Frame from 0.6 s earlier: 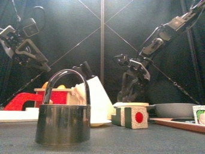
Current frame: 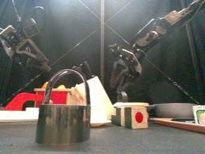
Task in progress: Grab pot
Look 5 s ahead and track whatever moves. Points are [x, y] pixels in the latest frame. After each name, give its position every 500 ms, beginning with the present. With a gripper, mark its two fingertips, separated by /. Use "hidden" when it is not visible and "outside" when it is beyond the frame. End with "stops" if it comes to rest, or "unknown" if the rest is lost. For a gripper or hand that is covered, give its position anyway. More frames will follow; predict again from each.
left gripper: [50, 70]/[47, 71] [71, 60]/[67, 65] [89, 57]/[83, 64] [95, 83]/[85, 84] [96, 96]/[83, 95] [92, 101]/[79, 100] [90, 104]/[77, 103] [88, 107]/[75, 105] [87, 108]/[75, 106] [85, 109]/[76, 108] [83, 109]/[78, 108]
right gripper: [112, 87]/[119, 93] [116, 88]/[122, 92] [120, 88]/[126, 91] [127, 83]/[131, 87] [130, 82]/[134, 86] stops

